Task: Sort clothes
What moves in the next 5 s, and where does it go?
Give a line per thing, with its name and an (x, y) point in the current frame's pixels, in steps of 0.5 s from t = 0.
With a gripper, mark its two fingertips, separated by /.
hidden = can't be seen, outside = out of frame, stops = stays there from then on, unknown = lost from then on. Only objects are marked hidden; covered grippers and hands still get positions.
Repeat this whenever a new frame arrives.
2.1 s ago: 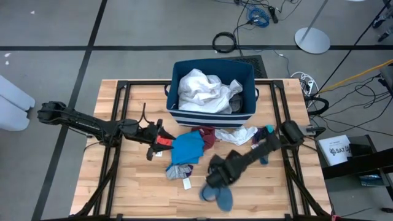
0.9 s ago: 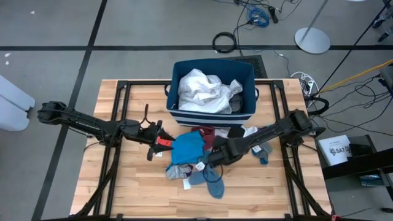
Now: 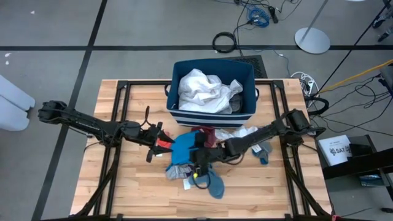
bright blue garment: (187, 148) (186, 148) (189, 149) (190, 145) (192, 133) (206, 89) (225, 83) (225, 88) (226, 91) stops
robot's right gripper: (189, 159)/(189, 149) (191, 159)/(190, 150) (195, 158)/(195, 156) (191, 145)/(191, 144) (197, 133)/(198, 133) (213, 93)/(213, 93) (233, 81)/(234, 80) (225, 98)/(228, 94) (224, 98)/(231, 88) (211, 87)/(217, 79) (212, 100)/(212, 99)

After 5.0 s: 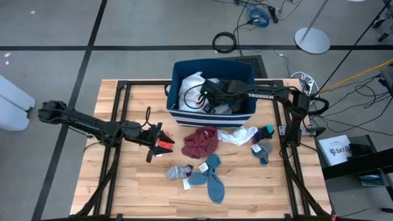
maroon garment: (201, 142) (201, 142) (201, 142) (201, 142) (201, 142) (200, 143) (200, 143) (199, 143) (199, 144) (193, 149) (186, 143)
robot's right gripper: (212, 100)/(212, 99) (207, 85)/(209, 81) (201, 112)/(203, 103) (197, 174)/(197, 166) (198, 170)/(199, 162) (199, 166)/(201, 155) (199, 158)/(202, 147) (195, 157)/(199, 147) (196, 156)/(200, 148) (193, 154)/(193, 154) (187, 143)/(187, 142)

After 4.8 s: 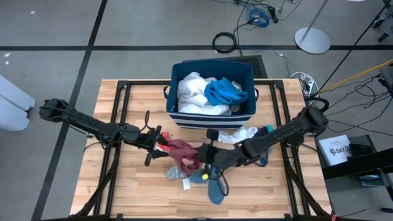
maroon garment: (184, 155) (188, 124) (191, 92) (208, 84) (219, 88) (221, 90) (220, 91) (218, 92) stops
robot's right gripper: (189, 150)/(189, 150) (186, 116)/(186, 116) (192, 81)/(192, 81) (213, 79)/(214, 79) (218, 81)/(218, 81) (220, 87)/(222, 83) (216, 100)/(219, 95) (215, 97)/(217, 92) (210, 87)/(213, 82) (215, 91)/(221, 81) (211, 92)/(217, 81)

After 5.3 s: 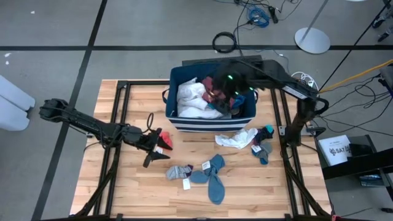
coral red socks: (164, 142) (164, 142) (164, 142) (164, 141) (164, 142) (165, 147) (166, 143) (168, 141) (169, 141) (173, 135) (187, 112)
robot's left gripper: (173, 150)/(170, 158) (172, 151)/(169, 159) (164, 143)/(164, 152) (162, 136)/(163, 144) (162, 140)/(163, 141) (164, 147)/(164, 148) (165, 144)/(164, 145) (165, 141)/(165, 142) (168, 141)/(168, 142) (170, 132)/(168, 140) (154, 116)/(155, 127)
robot's right gripper: (211, 103)/(215, 91) (218, 150)/(219, 135) (220, 178)/(222, 164) (212, 182)/(214, 169) (211, 187)/(213, 173) (209, 175)/(210, 160) (196, 155)/(196, 138) (181, 144)/(179, 128) (174, 138)/(173, 127) (175, 130)/(175, 129) (198, 101)/(198, 101)

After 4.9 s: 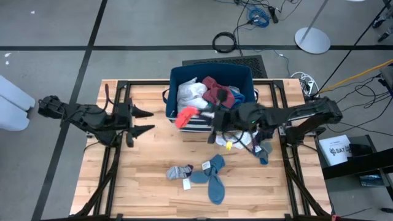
coral red socks: (186, 116) (192, 94) (191, 80) (185, 84) (189, 94) stops
gray and purple socks: (179, 173) (179, 173) (179, 173) (179, 173) (179, 173) (179, 173) (179, 173) (179, 172) (179, 172) (176, 168) (173, 164)
robot's left gripper: (155, 115)/(156, 127) (162, 124)/(163, 135) (168, 129)/(169, 140) (169, 130)/(170, 141) (170, 137)/(170, 148) (175, 156)/(173, 166) (175, 169)/(173, 179) (175, 166)/(175, 177) (175, 167)/(175, 174) (171, 168)/(171, 170) (168, 157)/(168, 160)
robot's right gripper: (192, 112)/(192, 111) (210, 76)/(210, 76) (200, 81)/(200, 81) (191, 83)/(194, 80) (194, 84)/(200, 76) (203, 116)/(206, 105) (209, 159)/(210, 146) (209, 172)/(210, 160) (208, 176)/(211, 163) (207, 183)/(209, 170) (189, 176)/(189, 162)

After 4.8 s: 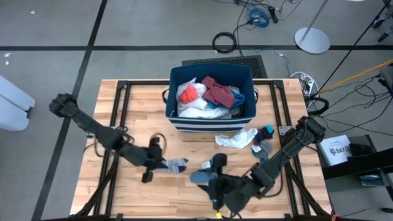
gray and purple socks: (173, 166) (173, 161) (172, 156) (177, 146) (197, 115) (221, 84) (233, 84) (235, 86) stops
robot's left gripper: (169, 165)/(169, 166) (169, 153)/(168, 155) (170, 155)/(170, 157) (171, 148)/(170, 154) (163, 127)/(164, 137) (168, 137)/(168, 147) (169, 137)/(169, 147) (169, 138)/(169, 148) (170, 145)/(169, 156) (186, 158)/(184, 168) (209, 154)/(210, 163)
robot's right gripper: (199, 184)/(200, 170) (178, 162)/(180, 148) (176, 155)/(177, 142) (176, 148)/(177, 148) (200, 117)/(200, 117) (232, 73)/(233, 73) (236, 83)/(237, 82) (234, 85)/(242, 77) (217, 97)/(222, 87) (215, 160)/(216, 146) (223, 173)/(226, 160)

